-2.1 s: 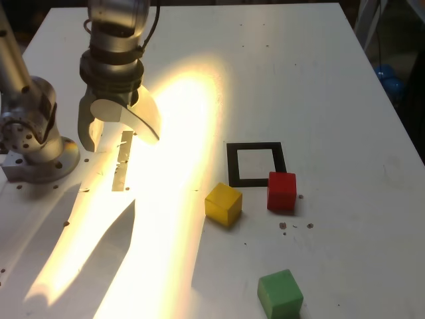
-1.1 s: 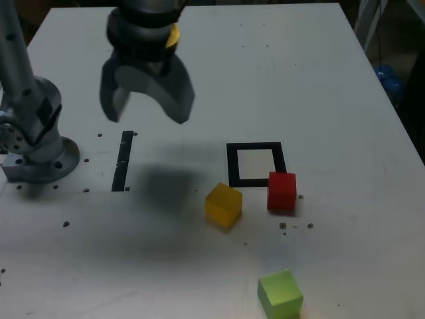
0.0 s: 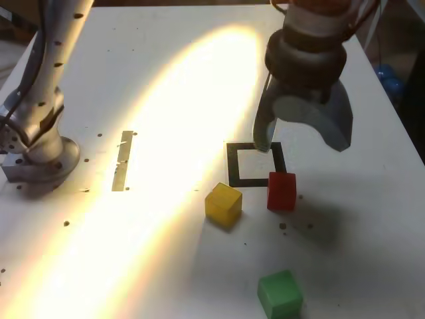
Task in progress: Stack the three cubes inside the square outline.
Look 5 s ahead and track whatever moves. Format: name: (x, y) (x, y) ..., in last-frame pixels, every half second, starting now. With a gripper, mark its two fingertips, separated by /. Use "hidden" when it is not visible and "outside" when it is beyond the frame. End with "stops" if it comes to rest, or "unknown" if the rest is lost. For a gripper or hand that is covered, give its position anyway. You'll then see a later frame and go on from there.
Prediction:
red cube: (282, 192) (282, 192) (282, 192) (284, 194) (283, 186) (274, 164) (260, 138) (256, 150) (253, 153) (251, 154) (249, 154)
gripper: (338, 158)/(272, 140) (322, 182)/(263, 162) (307, 200)/(256, 181) (300, 206)/(274, 198) (287, 194)/(273, 190) (265, 149)/(252, 146) (266, 140)/(253, 138) (260, 154)/(247, 152) (290, 161)/(240, 150) (288, 147)/(233, 133) (238, 172)/(190, 133)

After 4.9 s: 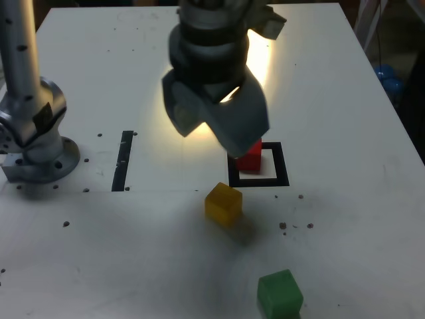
yellow cube: (223, 205) (223, 205) (223, 205) (223, 205) (219, 206) (211, 187) (216, 142) (236, 115) (247, 136) (248, 132) (250, 134)
gripper: (252, 164)/(200, 127) (238, 205)/(191, 169) (235, 216)/(186, 184) (234, 220)/(200, 200) (224, 215)/(207, 205) (217, 214)/(204, 206) (208, 151)/(195, 146) (240, 127)/(228, 124) (251, 148)/(237, 146) (258, 145)/(239, 141) (286, 150)/(235, 139)

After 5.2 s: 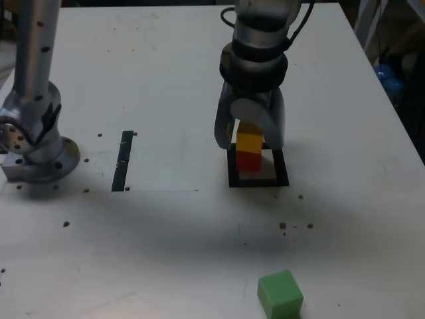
green cube: (280, 295) (280, 295) (280, 295) (280, 295) (280, 295) (280, 295) (278, 297) (281, 298) (273, 245) (262, 179) (258, 135)
gripper: (289, 150)/(233, 139) (286, 142)/(221, 122) (299, 193)/(223, 177) (299, 242)/(221, 231) (302, 286)/(226, 272) (323, 318)/(247, 303) (300, 314)/(251, 302) (282, 305)/(261, 301) (285, 264)/(273, 262) (266, 184)/(254, 182) (249, 119)/(238, 117)

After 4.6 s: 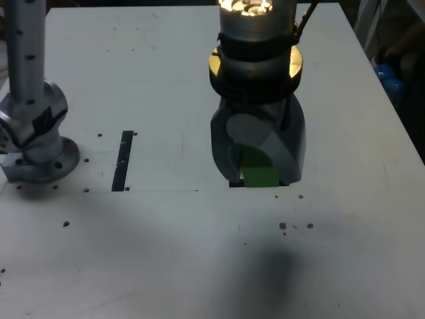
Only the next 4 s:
green cube: (260, 165) (257, 127) (250, 108) (248, 110) (248, 114) (251, 116) stops
gripper: (262, 172)/(250, 170) (251, 115)/(240, 114) (253, 117)/(243, 115) (249, 116)/(239, 114) (256, 124)/(241, 120) (290, 135)/(237, 120) (294, 129)/(236, 113) (261, 93)/(198, 79) (193, 113)/(134, 93)

